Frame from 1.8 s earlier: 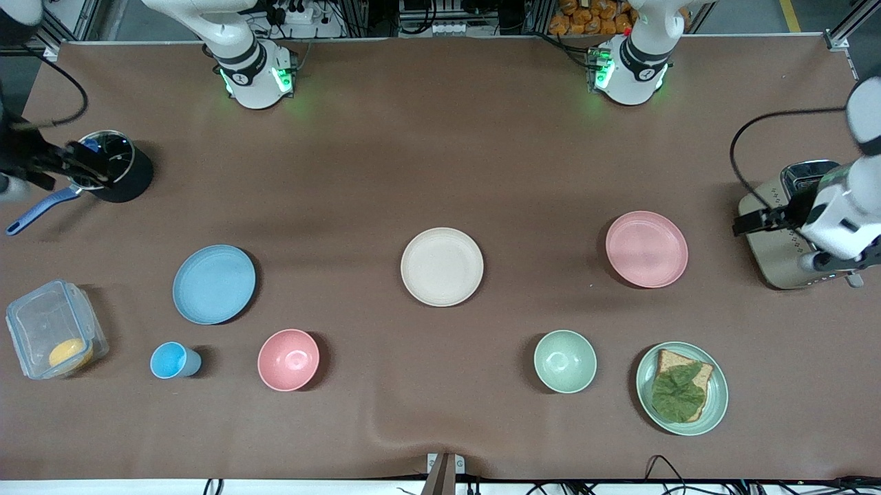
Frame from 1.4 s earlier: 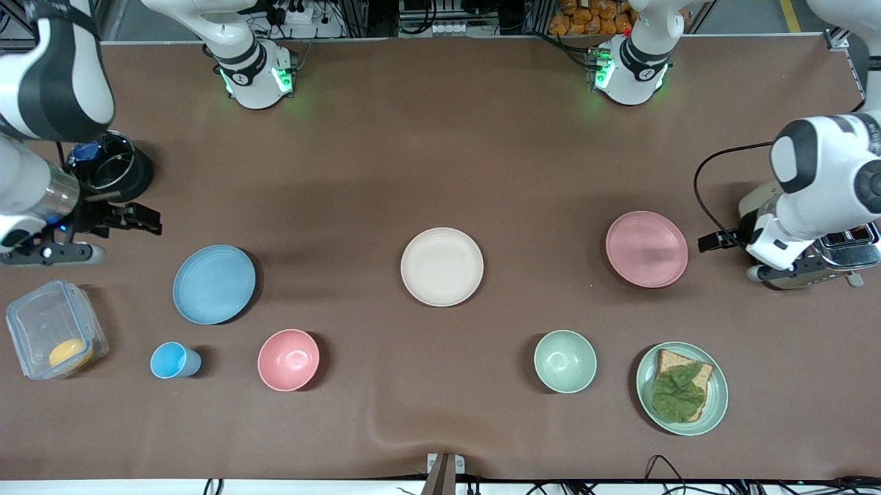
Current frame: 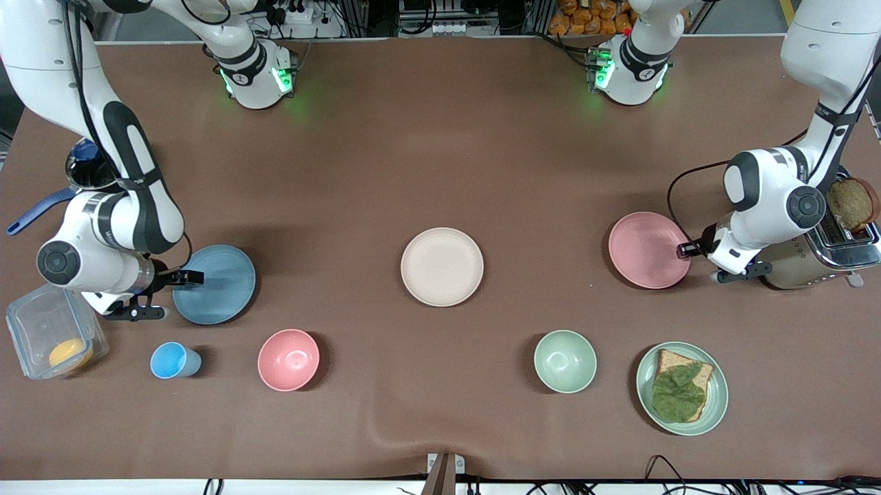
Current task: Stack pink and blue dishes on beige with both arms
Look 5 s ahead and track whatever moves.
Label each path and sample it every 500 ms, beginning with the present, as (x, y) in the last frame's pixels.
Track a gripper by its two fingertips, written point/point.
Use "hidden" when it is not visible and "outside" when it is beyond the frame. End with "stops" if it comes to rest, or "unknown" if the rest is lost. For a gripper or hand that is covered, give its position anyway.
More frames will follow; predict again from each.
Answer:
pink plate: (650, 250) (641, 264) (566, 264) (491, 261) (457, 261) (449, 264) (445, 266) stops
blue plate: (215, 285) (215, 285) (220, 286) (224, 284) (227, 271) (246, 263) (282, 257) (307, 254) (326, 249) (348, 242) (373, 239)
robot's left gripper: (679, 256)/(691, 254) (683, 263)/(684, 263) (621, 255)/(623, 255) (523, 253)/(524, 253) (495, 251)/(496, 251) (484, 255)/(486, 255) (481, 257)/(483, 257) (479, 258)/(481, 258) (478, 258)/(481, 257) (499, 279)/(526, 269) (677, 271)/(722, 259)
robot's right gripper: (163, 282)/(199, 281) (177, 287)/(206, 286) (188, 289)/(192, 289) (193, 288)/(193, 288) (188, 273)/(188, 273) (212, 261)/(212, 261) (252, 248)/(252, 248) (270, 243)/(270, 243) (281, 240)/(281, 240) (289, 237)/(289, 237) (339, 225)/(339, 225)

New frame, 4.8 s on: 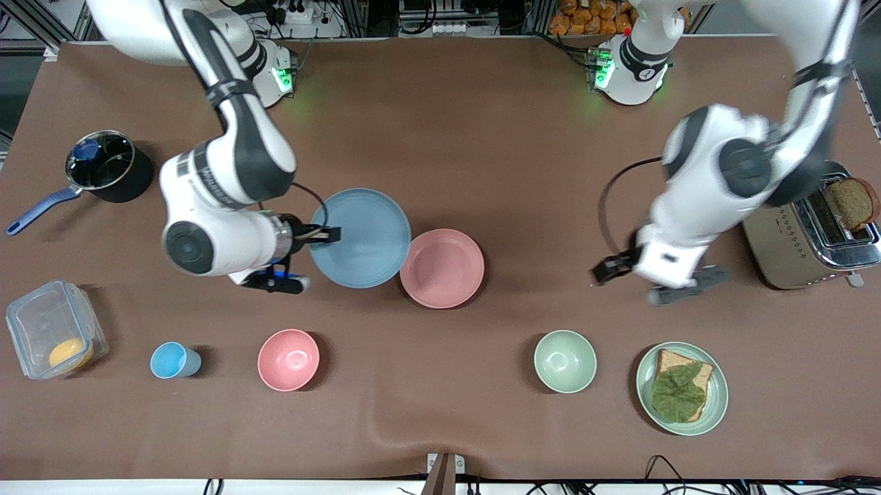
blue plate: (359, 238) (389, 241) (447, 234) (445, 250) (443, 260) (442, 268) stops
robot's left gripper: (593, 283)/(632, 267) (730, 248)/(780, 236) (735, 206)/(790, 193) (751, 199)/(810, 192) (753, 199)/(809, 191) (733, 197)/(788, 192) stops
robot's right gripper: (320, 229)/(320, 229) (353, 229)/(353, 229) (415, 222)/(415, 222) (412, 235)/(412, 235) (414, 244)/(414, 244) (398, 254)/(408, 258) (325, 258)/(361, 270) (207, 275)/(246, 276) (151, 256)/(196, 253) (107, 226)/(156, 221) (86, 176)/(138, 171)

